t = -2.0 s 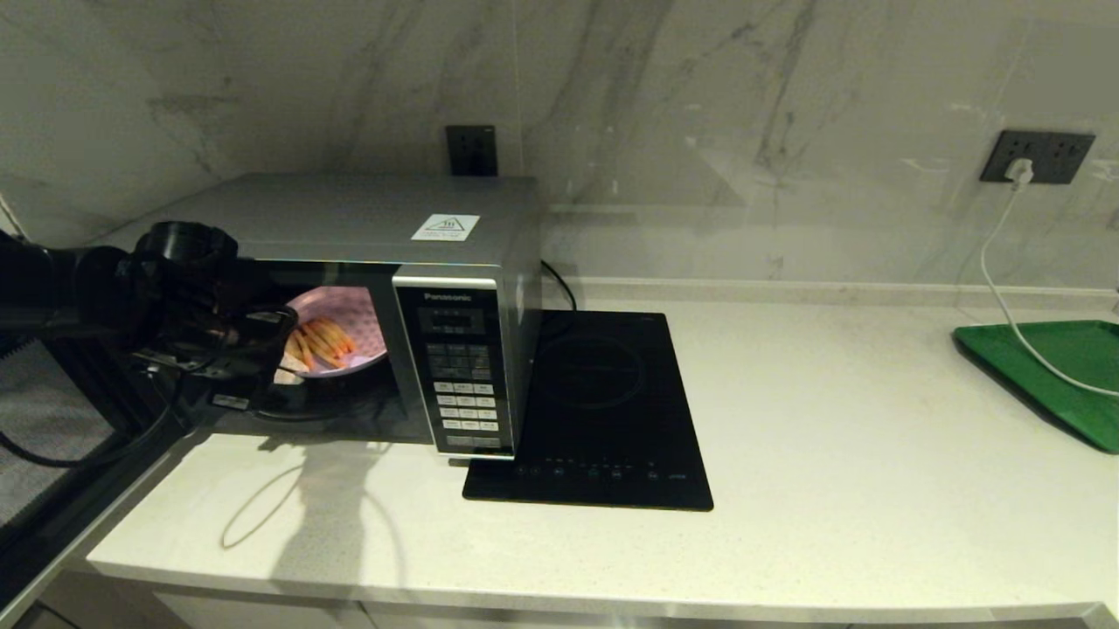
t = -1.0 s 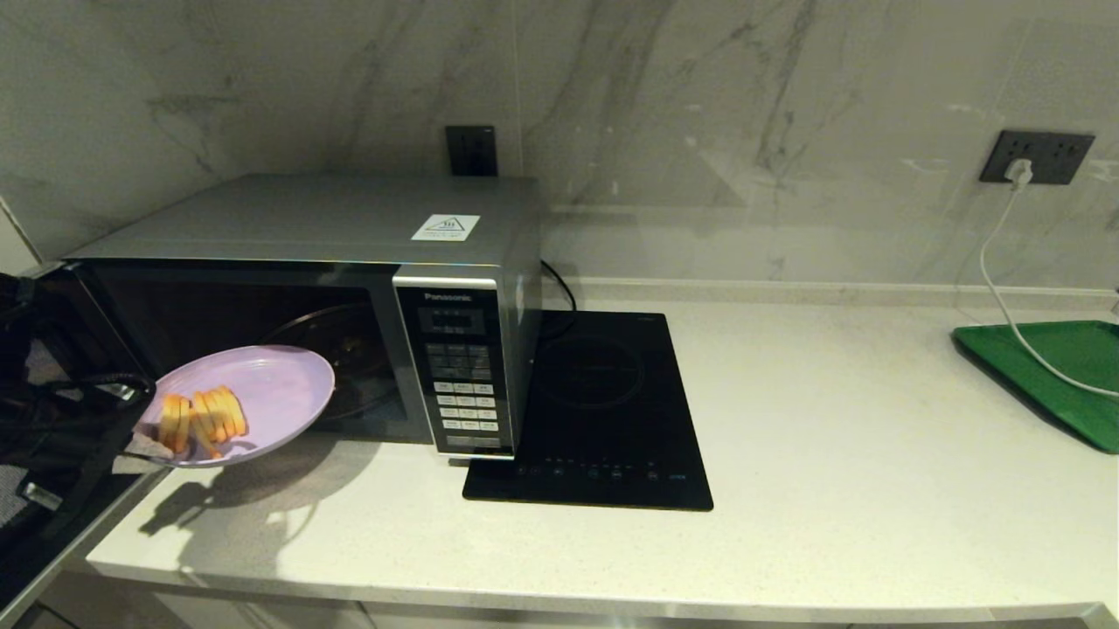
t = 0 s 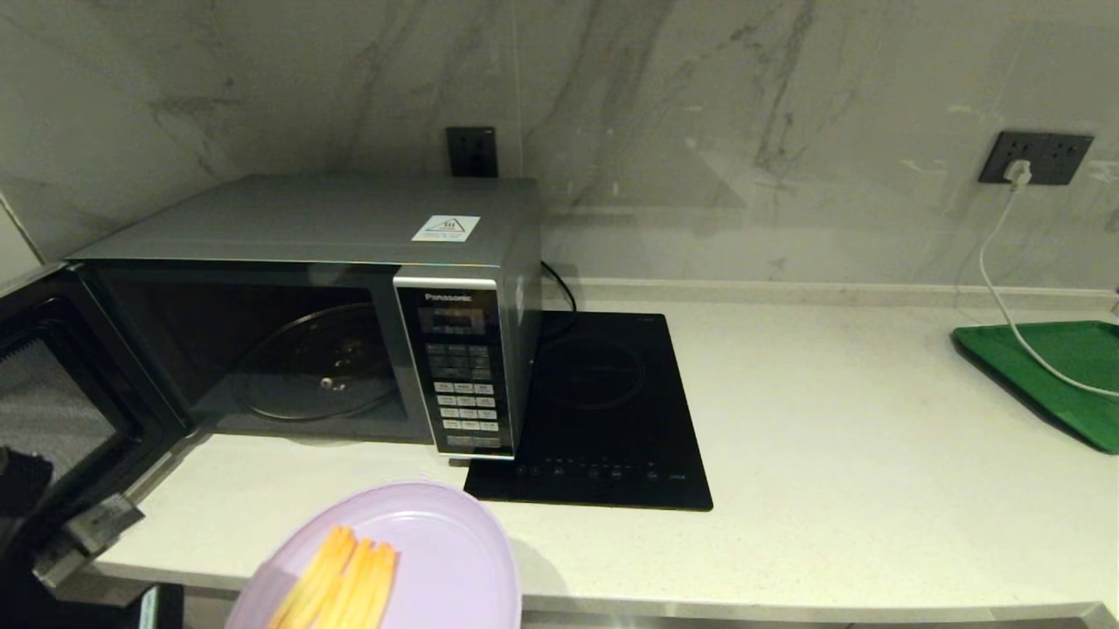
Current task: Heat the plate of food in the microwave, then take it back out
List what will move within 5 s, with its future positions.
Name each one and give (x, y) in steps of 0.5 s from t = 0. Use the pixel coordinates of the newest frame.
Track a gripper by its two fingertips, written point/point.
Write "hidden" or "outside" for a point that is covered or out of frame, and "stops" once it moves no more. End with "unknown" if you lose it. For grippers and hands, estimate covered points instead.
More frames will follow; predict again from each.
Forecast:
purple plate with fries: (371, 606) (493, 600) (585, 563) (634, 544) (647, 531) (650, 513) (647, 501) (649, 506) stops
robot's left gripper: outside (372, 627)/(378, 626) (488, 566)/(493, 564) (540, 547)/(545, 544) (558, 534)/(562, 532) (567, 521)/(572, 518) (562, 507)/(565, 505) (544, 516)/(580, 494) (512, 516)/(573, 477) (431, 534)/(517, 479) (73, 472)/(131, 437)

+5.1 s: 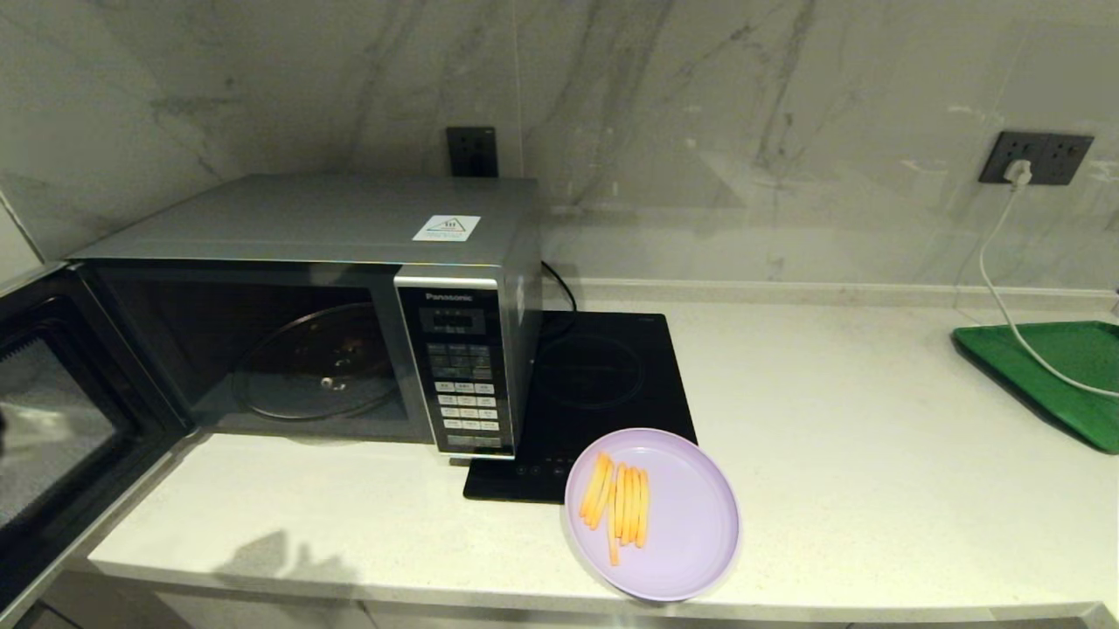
microwave door with dark glass: (45, 437) (45, 437) (45, 437) (55, 455) (67, 475) (123, 445) (196, 396) (245, 363) stops
robot's left gripper: (18, 442)/(48, 424) outside outside outside outside (177, 412)/(180, 411) (348, 250)/(351, 249) (242, 259)/(245, 257) (133, 318)/(136, 316) outside outside

